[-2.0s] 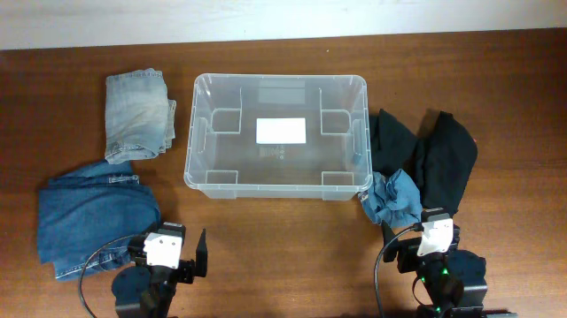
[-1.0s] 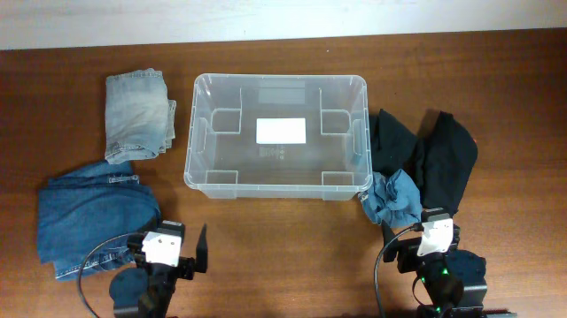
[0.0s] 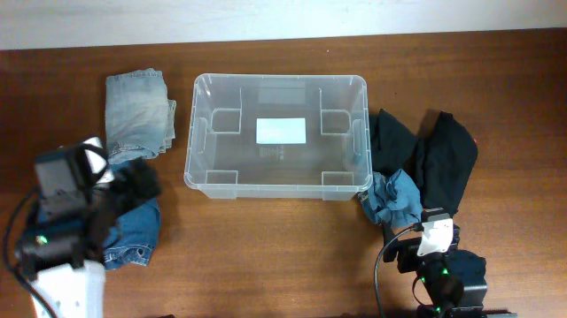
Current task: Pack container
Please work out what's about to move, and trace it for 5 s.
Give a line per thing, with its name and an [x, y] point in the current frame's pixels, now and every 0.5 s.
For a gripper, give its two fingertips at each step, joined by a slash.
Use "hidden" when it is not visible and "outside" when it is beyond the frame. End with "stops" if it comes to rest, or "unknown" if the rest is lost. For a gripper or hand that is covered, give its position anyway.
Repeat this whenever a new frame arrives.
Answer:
dark blue folded jeans: [97, 219] [97, 219] [97, 219] [111, 213] [124, 206] [127, 205] [139, 202] [146, 207] [99, 142] [207, 78] [275, 88]
light blue folded jeans: [138, 116] [138, 116] [138, 116] [143, 112] [147, 108] [148, 107] [150, 105] stops
robot's left gripper: [108, 196]/[153, 173] [28, 280]/[49, 232] [36, 250]/[59, 218] [60, 238]/[73, 216] [87, 218]/[88, 215] [47, 227]/[61, 206] [100, 193]/[108, 181] [121, 197]/[121, 194] [63, 129]/[66, 128] [184, 50]/[189, 52] [316, 75]/[322, 74]

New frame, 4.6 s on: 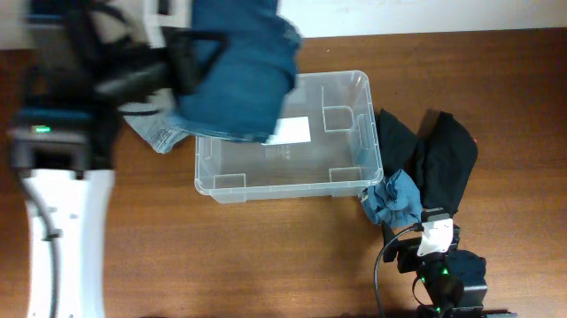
dark blue folded jeans: [237, 66] [285, 94] [327, 120] [304, 132] [290, 135] [276, 139] [277, 141] [280, 144] [281, 146] [279, 147] [275, 148]
clear plastic bin: [287, 135] [287, 135] [287, 135] [288, 135] [290, 136] [293, 136] [295, 136] stops
robot's left gripper: [220, 43]/[226, 45] [313, 79]/[320, 77] [318, 89]/[324, 86] [262, 113]/[268, 110] [217, 117]/[223, 115] [240, 112]/[249, 110] [230, 125]/[250, 122] [239, 119]/[260, 118] [245, 134]/[266, 133] [247, 138]/[269, 140] [216, 108]/[248, 106]

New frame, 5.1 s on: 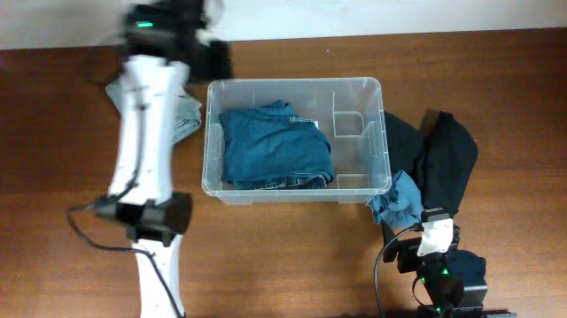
light blue folded jeans: [152, 104] [152, 104] [156, 104] [162, 104] [158, 102] [190, 97] [270, 115] [270, 138] [257, 139] [252, 141] [251, 142]
robot's left gripper: [189, 81]/[227, 76] [74, 119]/[102, 93] [116, 137]/[133, 116] [156, 120]/[161, 112] [155, 129]/[156, 127] [142, 75]/[146, 75] [269, 122]/[273, 122] [247, 140]/[252, 139] [222, 100]/[238, 100] [259, 160]/[263, 161] [246, 115]/[257, 117]

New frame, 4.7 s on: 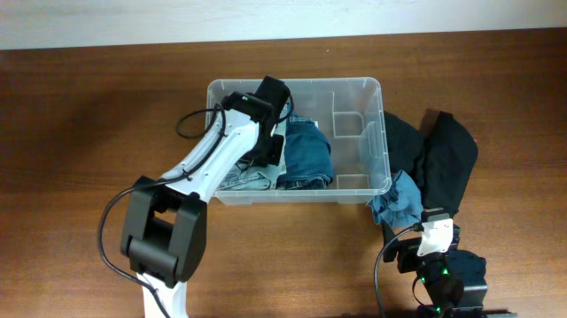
robot's left gripper: [257, 161]/[259, 161] [235, 105]/[240, 105] [234, 115]/[234, 115] [262, 117]/[262, 117] [224, 127]/[224, 127] [252, 174]/[257, 176] [240, 165]/[246, 166] [102, 124]/[162, 114] [69, 139]/[136, 123] stops
robot's right gripper: [384, 223]/[427, 215] [384, 223]/[427, 215] [384, 223]/[427, 215] [384, 223]/[427, 215] [384, 223]/[427, 215] [384, 223]/[427, 215] [384, 223]/[427, 215] [384, 223]/[427, 215] [377, 214]/[419, 203] [390, 158]/[436, 150] [440, 108]/[477, 127]

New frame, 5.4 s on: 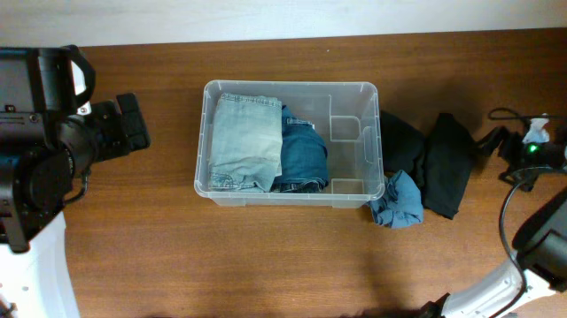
long black folded garment: [447, 164] [444, 164] [411, 131] [358, 112] [329, 128] [334, 132] [331, 135] [328, 140] [325, 145] [329, 146] [333, 146]
robot's right gripper: [472, 151]/[498, 176] [444, 161]/[452, 168] [445, 94]/[449, 95] [323, 103]/[326, 103] [323, 122]/[327, 122] [329, 125]/[334, 125] [318, 123]/[322, 123] [307, 107]/[310, 108] [324, 145]/[331, 147] [317, 121]/[338, 124] [331, 108]/[338, 108]

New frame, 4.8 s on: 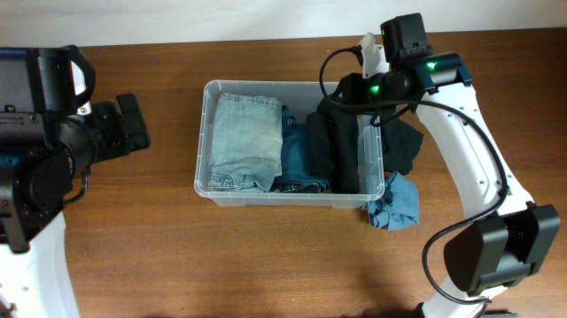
small black folded garment: [397, 143] [397, 143] [397, 143] [397, 143] [397, 143] [394, 147] [382, 83] [314, 113] [310, 134] stops
robot's right gripper: [332, 102]/[346, 104] [337, 109]/[346, 110] [321, 142]/[322, 142] [385, 83]/[420, 95] [405, 132]/[435, 149] [391, 151]/[396, 155] [408, 66]/[415, 67] [304, 127]/[316, 128] [318, 112]/[352, 113] [423, 120]/[462, 143] [400, 201]/[425, 230]

